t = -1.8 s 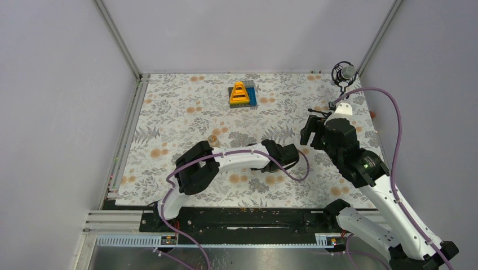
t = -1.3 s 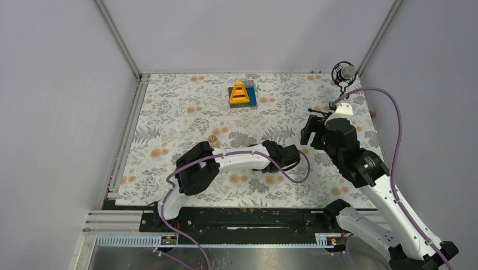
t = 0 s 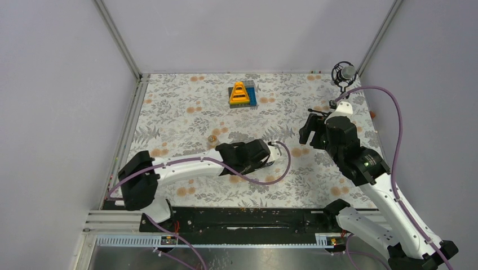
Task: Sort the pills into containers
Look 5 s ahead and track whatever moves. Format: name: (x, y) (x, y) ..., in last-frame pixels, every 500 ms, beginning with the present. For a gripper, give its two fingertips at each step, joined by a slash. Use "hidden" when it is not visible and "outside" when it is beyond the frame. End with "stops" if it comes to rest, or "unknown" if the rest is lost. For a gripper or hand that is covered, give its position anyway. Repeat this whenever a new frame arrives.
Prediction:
white pill bottle with orange label: hidden hidden (258, 120) (260, 116) (260, 115) (255, 119) (244, 143) (236, 158) (233, 163) stops
robot's left gripper: (243, 153)/(247, 163) (240, 148)/(247, 158) (247, 127)/(256, 135) (255, 121)/(265, 130) (257, 119)/(266, 127) (248, 125)/(266, 141) (206, 127)/(228, 134) (199, 135)/(219, 131) (206, 141)/(225, 137) (211, 145)/(227, 142) (221, 151)/(229, 148)
robot's right gripper: (301, 130)/(321, 133) (296, 129)/(316, 131) (268, 128)/(283, 127) (256, 119)/(267, 118) (254, 123)/(261, 120) (247, 129)/(255, 123) (240, 143)/(248, 136) (234, 169)/(242, 160) (228, 170)/(238, 159) (234, 171)/(247, 157) (242, 162)/(255, 160)

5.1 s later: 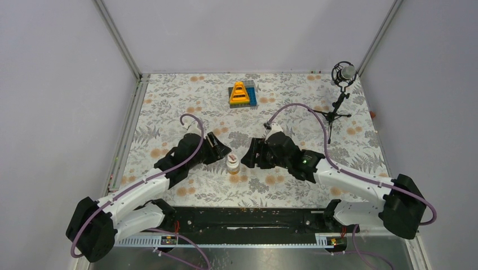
robot's left gripper: (221, 152)/(230, 149) (224, 158)/(228, 156) (226, 159)/(228, 158) stops
robot's right gripper: (242, 160)/(254, 160) (238, 162)/(246, 164) (235, 158)/(244, 161) (233, 159)/(239, 161) (234, 160)/(237, 162) (234, 158)/(237, 160) (234, 157)/(239, 157) (234, 156)/(240, 157) (233, 152)/(239, 154) (235, 156)/(240, 158) (236, 156)/(238, 157)

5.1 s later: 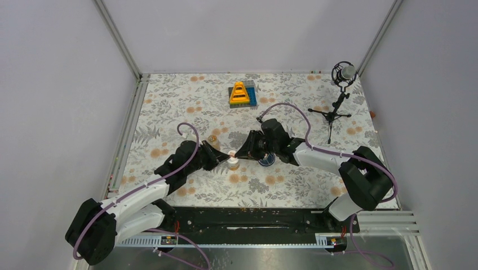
white pill bottle with orange label: (233, 160) (234, 157) (234, 157) (234, 157) (234, 157) (234, 155) (233, 154) (233, 152) (233, 150) stops
robot's left gripper: (228, 158)/(229, 157) (229, 155)/(229, 154) (227, 156)/(230, 153) (222, 155)/(229, 149) (228, 150)/(230, 149) (228, 150)/(230, 148) (229, 147)/(230, 147) (228, 145)/(229, 144) (229, 144)/(229, 143) (221, 150)/(228, 146) (204, 149)/(214, 144)
robot's right gripper: (235, 156)/(237, 157) (236, 153)/(238, 154) (236, 152)/(240, 153) (235, 152)/(241, 153) (235, 152)/(240, 153) (235, 151)/(239, 152) (235, 149)/(238, 151) (234, 148)/(237, 149) (235, 147)/(237, 148) (231, 136)/(241, 137) (237, 151)/(246, 149)

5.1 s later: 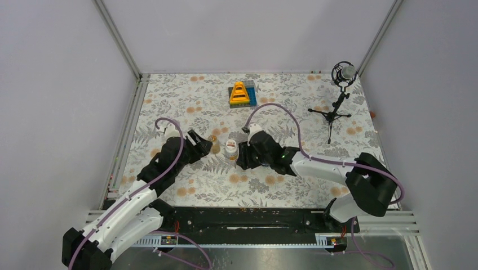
white pill bottle with orange label: (231, 148) (230, 147) (227, 138) (224, 130) hidden hidden hidden hidden hidden hidden hidden
robot's left gripper: (199, 149)/(210, 143) (195, 150)/(207, 144) (193, 152)/(206, 145) (190, 152)/(203, 144) (174, 144)/(193, 134) (169, 144)/(187, 134) (170, 145)/(189, 135) (170, 146)/(189, 136) (172, 148)/(191, 139) (174, 150)/(193, 141) (175, 151)/(194, 142)
robot's right gripper: (237, 162)/(244, 159) (234, 161)/(241, 158) (227, 149)/(233, 147) (231, 141)/(239, 140) (219, 153)/(235, 145) (207, 146)/(221, 139) (209, 146)/(222, 139) (210, 143)/(219, 138) stops

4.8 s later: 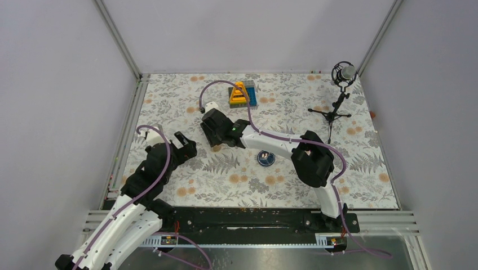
clear pill bottle: (215, 142) (223, 144) (239, 149) (241, 156) (241, 155) (240, 147) (241, 146) (241, 149) (243, 137) (241, 134) (239, 133)
robot's left gripper: (174, 151)/(194, 142) (190, 149)/(208, 147) (230, 149)/(240, 159) (243, 157)/(247, 166) (245, 158)/(247, 167) (242, 146)/(248, 153) (244, 144)/(249, 151) (246, 151)/(249, 159) (245, 138)/(250, 147) (243, 138)/(249, 145) (240, 131)/(247, 138)
robot's right gripper: (211, 139)/(219, 135) (219, 139)/(227, 134) (239, 143)/(247, 139) (243, 152)/(250, 148) (232, 145)/(247, 139) (235, 134)/(245, 133) (238, 133)/(245, 132) (238, 142)/(240, 137) (241, 124)/(252, 122) (230, 123)/(246, 121) (234, 120)/(248, 119)

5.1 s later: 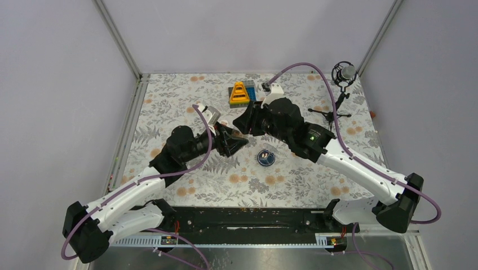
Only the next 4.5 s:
robot's left gripper: (240, 132)/(247, 139) (245, 134)/(251, 142) (248, 133)/(252, 142) (245, 127)/(251, 133) (249, 135)/(253, 143) (249, 139)/(252, 147) (243, 134)/(248, 142) (242, 131)/(248, 139) stops
robot's right gripper: (235, 121)/(244, 120) (239, 126)/(244, 122) (243, 122)/(256, 113) (241, 114)/(250, 114) (246, 127)/(250, 122) (244, 127)/(256, 117) (242, 125)/(253, 121) (250, 127)/(263, 122) (237, 124)/(252, 118) (256, 128)/(271, 125)

